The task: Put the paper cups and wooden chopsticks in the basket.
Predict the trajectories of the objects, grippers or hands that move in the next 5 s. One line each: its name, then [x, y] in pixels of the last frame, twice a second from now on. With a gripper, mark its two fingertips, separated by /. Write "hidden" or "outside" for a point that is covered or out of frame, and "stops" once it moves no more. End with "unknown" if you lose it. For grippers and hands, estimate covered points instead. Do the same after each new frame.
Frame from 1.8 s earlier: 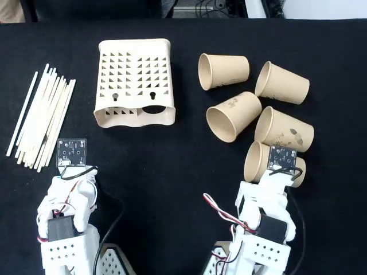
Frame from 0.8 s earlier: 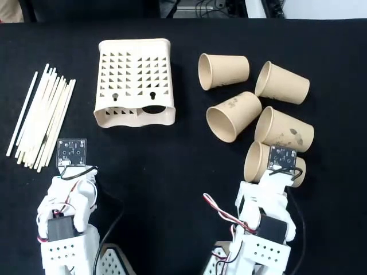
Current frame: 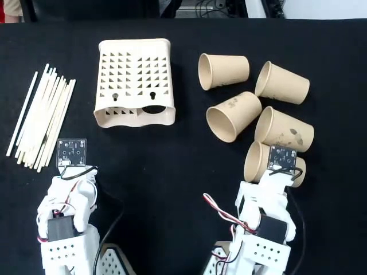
beige plastic basket: [135, 83] [135, 83] [135, 83] [135, 83] [135, 83] [133, 83] [131, 83] [137, 100] [146, 125] stops
left gripper: [76, 169]/[81, 169] [77, 168]/[83, 168] [81, 127]/[92, 126] [84, 123]/[98, 121] [87, 119]/[104, 115] [91, 112]/[105, 109] [95, 110]/[103, 108] [96, 111]/[103, 109] [95, 111]/[104, 110] [83, 112]/[116, 109] [47, 128]/[76, 126]
right gripper: [261, 182]/[267, 183] [261, 182]/[267, 183] [261, 184]/[267, 184] [260, 184]/[267, 184] [260, 184]/[266, 184] [259, 184]/[266, 184] [259, 184]/[266, 184] [259, 184]/[266, 184] [259, 184]/[266, 184] [257, 185]/[264, 183] [258, 190]/[266, 185]

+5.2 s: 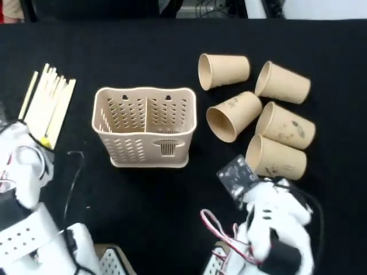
brown paper cup: [233, 116] [233, 116] [233, 116] [230, 117] [227, 117] [226, 114] [217, 112] [195, 114] [173, 116] [168, 116] [168, 115]
left gripper: [28, 139]/[44, 137] [45, 162]/[54, 162] [58, 178]/[68, 176] [60, 180]/[70, 179] [63, 182]/[73, 181] stops
right gripper: [260, 194]/[268, 187] [255, 172]/[270, 162] [231, 142]/[251, 126] [228, 135]/[245, 123] [226, 128]/[240, 119] [238, 115]/[248, 109] [235, 105]/[243, 102] [207, 101]/[216, 98] [179, 97]/[190, 94] [180, 76]/[205, 71] [233, 111]/[258, 102]

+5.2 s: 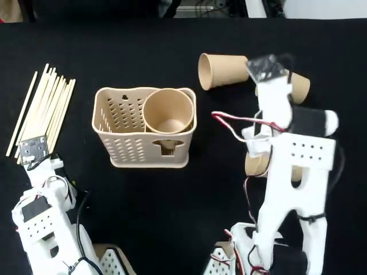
brown paper cup: [275, 162] [275, 164] [270, 158] [260, 139] [238, 119] [179, 97] [167, 98] [167, 109] [168, 112] stops
right gripper: [258, 131]/[282, 120] [264, 146]/[279, 140] [269, 150]/[279, 146] [273, 135]/[282, 134] [262, 116]/[270, 116] [203, 85]/[213, 84] [188, 83]/[200, 81] [202, 88]/[224, 83] [236, 101]/[261, 94] [265, 117]/[288, 108] [273, 127]/[292, 119]

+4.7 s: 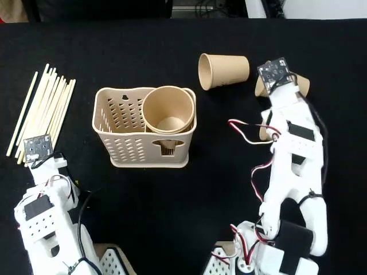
brown paper cup: [287, 127] [286, 129] [285, 134] [289, 134] [292, 115] [231, 95] [173, 102] [158, 107] [166, 109] stops
right gripper: [273, 122]/[294, 113] [273, 130]/[291, 123] [272, 138]/[285, 131] [282, 139]/[291, 133] [300, 120]/[309, 118] [254, 84]/[264, 83] [193, 82]/[202, 79] [178, 85]/[190, 82] [187, 85]/[207, 83] [214, 86]/[235, 83] [244, 86]/[265, 83]

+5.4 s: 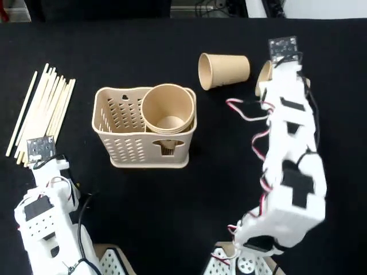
brown paper cup: [282, 82] [283, 78] [282, 77] [279, 75] [267, 67] [234, 71] [167, 92] [167, 101] [167, 106] stops
right gripper: [269, 87]/[290, 83] [268, 79]/[288, 77] [262, 70]/[283, 69] [273, 73]/[286, 71] [278, 61]/[288, 61] [255, 60]/[265, 60] [192, 74]/[201, 72] [182, 81]/[197, 79] [212, 61]/[235, 60] [213, 65]/[236, 62] [210, 72]/[232, 69]

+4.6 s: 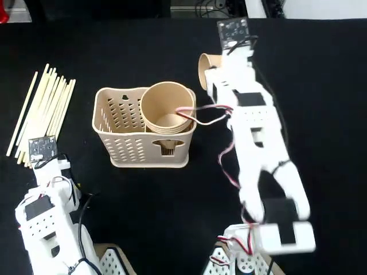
brown paper cup: [223, 71] [223, 71] [223, 71] [224, 72] [221, 81] [222, 81] [222, 80] [219, 81] [212, 90] [203, 105] [194, 120]
right gripper: [212, 68]/[234, 64] [209, 74]/[231, 70] [207, 80]/[229, 76] [213, 74]/[228, 71] [231, 78]/[239, 74] [226, 80]/[238, 76] [221, 81]/[237, 77] [226, 84]/[238, 81] [228, 90]/[235, 88] [223, 99]/[230, 96] [218, 107]/[225, 104]

